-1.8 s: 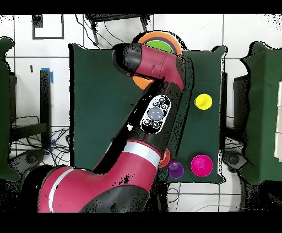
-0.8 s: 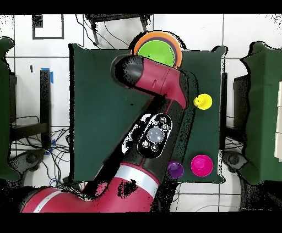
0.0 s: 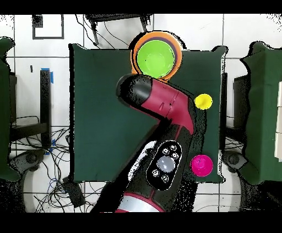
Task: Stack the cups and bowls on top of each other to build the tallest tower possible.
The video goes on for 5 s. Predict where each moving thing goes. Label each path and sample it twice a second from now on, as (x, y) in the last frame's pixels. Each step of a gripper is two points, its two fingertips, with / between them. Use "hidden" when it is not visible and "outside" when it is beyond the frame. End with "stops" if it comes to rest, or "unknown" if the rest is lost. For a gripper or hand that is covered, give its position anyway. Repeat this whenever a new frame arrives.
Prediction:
gripper: (151, 89)/(155, 98) (152, 100)/(156, 109) (157, 111)/(159, 119) (156, 120)/(160, 128) (168, 126)/(171, 134) (181, 124)/(185, 133) (186, 113)/(190, 121) (187, 102)/(191, 110) (195, 91)/(199, 100) (207, 83)/(211, 92) (207, 82)/(210, 90)

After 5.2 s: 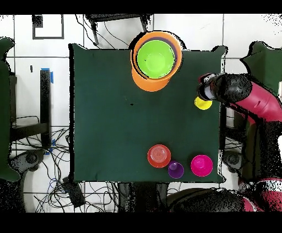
gripper: (202, 82)/(205, 91) (200, 83)/(204, 91) (202, 90)/(202, 90) (202, 90)/(202, 91) (200, 88)/(204, 95) (200, 95)/(204, 103) (198, 105)/(202, 112) (200, 108)/(203, 116) (200, 111)/(204, 118) (201, 110)/(205, 117) (206, 106)/(210, 114)

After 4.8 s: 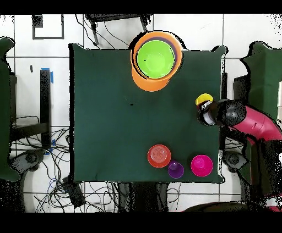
yellow cup: (204, 102) (204, 102) (204, 102) (203, 103) (201, 104) (200, 101) (200, 97) (201, 88) (195, 76) (184, 62) (177, 50)
gripper: (202, 109)/(206, 116) (206, 105)/(210, 113) (204, 105)/(208, 112) (199, 104)/(203, 111) (199, 107)/(202, 114) (204, 105)/(204, 105) (205, 102)/(205, 102) (208, 94)/(208, 94) (203, 81)/(203, 81) (190, 68)/(190, 68) (183, 56)/(183, 56)

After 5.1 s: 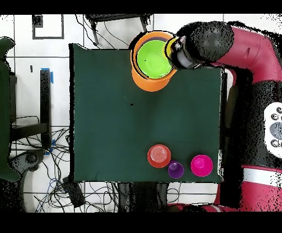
yellow cup: (176, 49) (172, 45) (160, 45) (151, 47) (153, 50) (156, 52) (157, 52) (155, 52) (155, 54) (152, 56) (151, 58)
gripper: (183, 56)/(183, 56) (185, 55)/(185, 55) (170, 50)/(170, 50) (157, 53)/(157, 53) (161, 54)/(161, 54) (163, 57)/(163, 57) (162, 56)/(162, 56) (161, 57)/(161, 57) (161, 59)/(161, 59) (157, 62)/(157, 62) (154, 62)/(156, 66)

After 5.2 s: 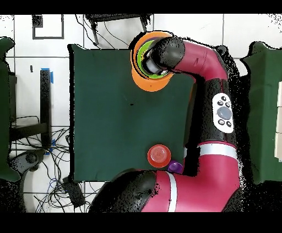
gripper: (152, 60)/(158, 68) (153, 59)/(159, 67) (156, 59)/(162, 67) (160, 50)/(166, 59) (161, 49)/(168, 59) (168, 69)/(174, 78) (180, 86)/(186, 95) (199, 101)/(203, 111) (211, 105)/(215, 115) (208, 116)/(212, 125) (196, 127)/(201, 135)

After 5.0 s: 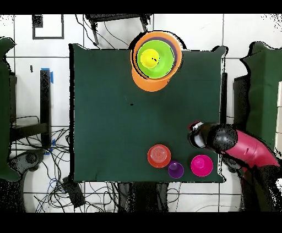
gripper: (194, 129)/(198, 136) (187, 134)/(191, 141) (188, 136)/(193, 144) (192, 140)/(196, 147) (190, 145)/(195, 152) (186, 144)/(191, 150) (183, 145)/(188, 151) (184, 144)/(189, 150) (190, 142)/(195, 149) (194, 143)/(200, 149) (199, 146)/(204, 153)

